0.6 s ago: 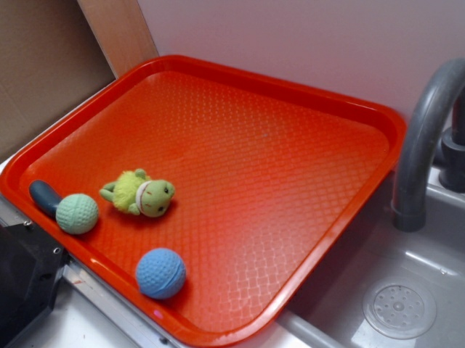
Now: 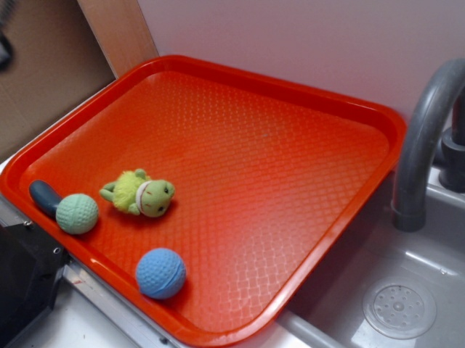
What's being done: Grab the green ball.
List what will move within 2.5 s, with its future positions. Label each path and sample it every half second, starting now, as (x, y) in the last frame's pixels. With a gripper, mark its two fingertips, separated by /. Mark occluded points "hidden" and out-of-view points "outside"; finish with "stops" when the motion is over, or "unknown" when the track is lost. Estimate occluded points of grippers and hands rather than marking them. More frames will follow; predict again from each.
green dimpled ball: (77, 214) (77, 214) (79, 213) (83, 212) (88, 210) (58, 131)
black robot gripper: outside outside (63, 215)/(43, 189) (89, 227)/(64, 195) (115, 239)/(84, 201) (86, 142)/(54, 117)

